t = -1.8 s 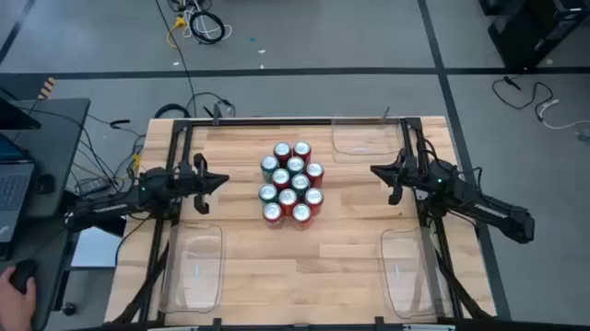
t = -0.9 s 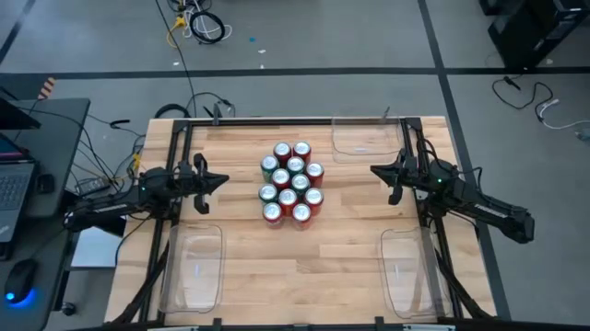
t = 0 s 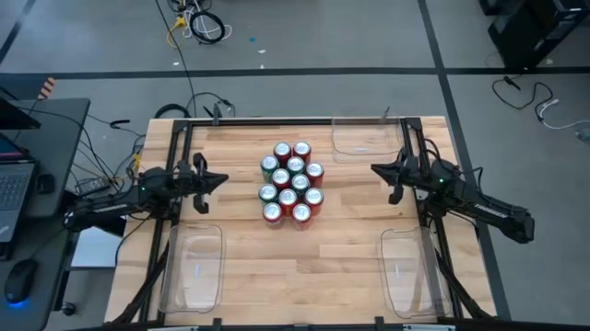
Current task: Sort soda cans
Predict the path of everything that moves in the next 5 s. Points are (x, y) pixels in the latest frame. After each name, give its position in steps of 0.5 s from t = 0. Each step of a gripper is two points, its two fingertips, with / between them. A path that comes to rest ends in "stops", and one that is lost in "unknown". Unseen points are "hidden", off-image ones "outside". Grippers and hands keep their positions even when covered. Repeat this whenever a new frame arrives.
red soda can: (313, 201) (313, 201) (313, 201) (313, 201) (313, 201) (313, 201) (313, 201) (317, 195) (339, 158) (368, 128) hidden
robot's right gripper: (371, 167)/(371, 166) (378, 159)/(379, 158) (366, 172)/(365, 169) (354, 195)/(352, 184) (331, 197)/(332, 182) (315, 207)/(316, 187) (310, 209)/(312, 189) (310, 201)/(314, 185) (331, 163)/(342, 150) (361, 122)/(377, 117) (379, 119)/(395, 119)

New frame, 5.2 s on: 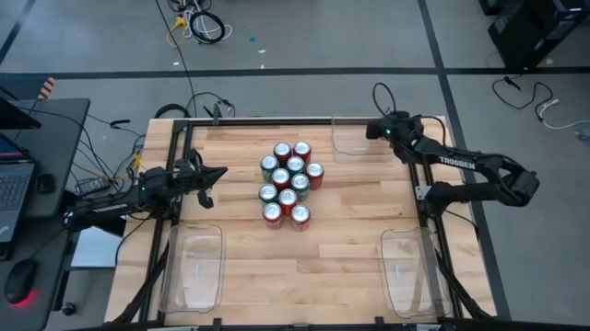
red soda can: (301, 218) (301, 218) (301, 218) (301, 218) (301, 218) (301, 218) (301, 218) (301, 218) (302, 217) (303, 215) (330, 177)
robot's right gripper: (381, 120)/(397, 121) (375, 124)/(391, 125) (365, 122)/(380, 122) (372, 122)/(390, 123) (367, 119)/(389, 118) (344, 119)/(363, 109) (313, 196)/(318, 176) (298, 223)/(305, 202) (296, 225)/(303, 203) (297, 221)/(302, 206) (320, 196)/(328, 182)

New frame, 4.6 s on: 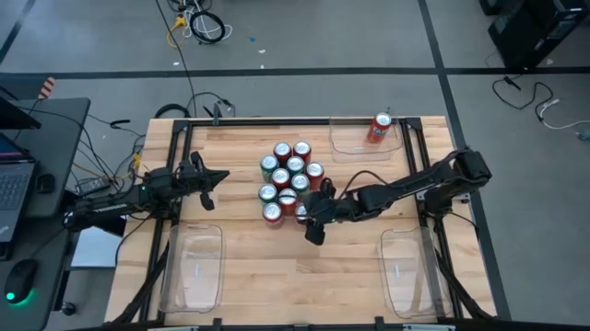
red soda can: (303, 215) (337, 168) (357, 135) (358, 124) stops
robot's right gripper: (299, 220)/(304, 206) (330, 181)/(339, 168) (356, 120)/(370, 114) (349, 111)/(363, 107) (350, 114)/(363, 111) (351, 118)/(364, 115) (350, 119)/(368, 114) (343, 110)/(360, 104) (305, 140)/(313, 127) (295, 191)/(296, 174) (286, 210)/(287, 191)

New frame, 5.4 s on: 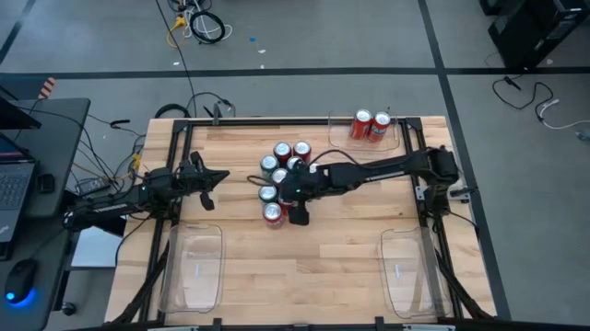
red soda can: (288, 202) (288, 202) (297, 209) hidden (380, 133) (380, 136) stops
robot's right gripper: (284, 208)/(286, 188) (286, 211)/(287, 196) (292, 214)/(292, 198) (335, 175)/(343, 160) (369, 133)/(383, 126) (374, 130)/(389, 126) (373, 134)/(389, 131) (375, 131)/(393, 127) (373, 128)/(391, 122) (333, 146)/(342, 133) (295, 196)/(293, 178)

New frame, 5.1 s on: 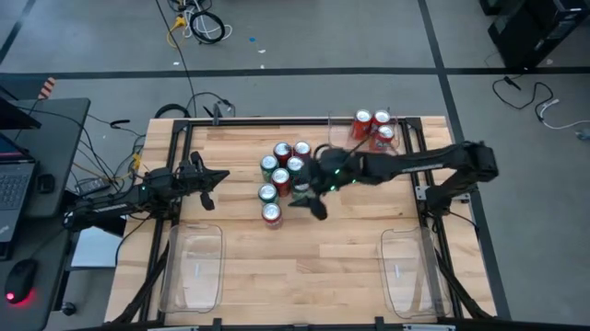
red soda can: (272, 216) (272, 216) (275, 212) (291, 190) (307, 168) (322, 150) hidden hidden hidden (369, 137) (368, 138)
robot's right gripper: (288, 205)/(287, 187) (274, 219)/(276, 199) (271, 222)/(273, 202) (273, 223)/(274, 207) (295, 182)/(302, 166) (323, 150)/(334, 139) (334, 155)/(346, 146) (337, 151)/(350, 144) (356, 136)/(371, 132) (363, 132)/(377, 132) (362, 133)/(377, 133)

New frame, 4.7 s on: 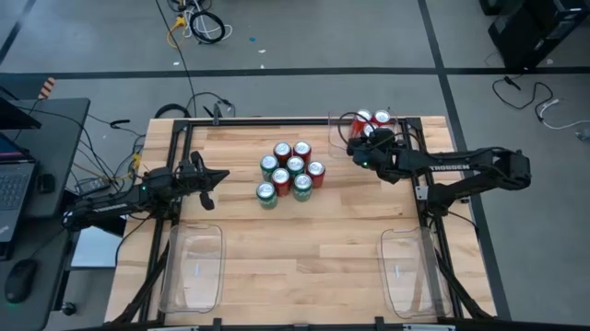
green soda can: (302, 188) (302, 188) (302, 188) (302, 188) (302, 188) (302, 188) (302, 188) (302, 188) (309, 199) (325, 217) (353, 224)
robot's right gripper: (363, 132)/(377, 133) (360, 135)/(375, 135) (356, 134)/(374, 133) (350, 133)/(369, 126) (335, 148)/(343, 141) (313, 176)/(314, 173) (298, 191)/(303, 175) (296, 191)/(301, 171) (299, 201)/(302, 185) (324, 223)/(327, 207) (379, 233)/(390, 219)

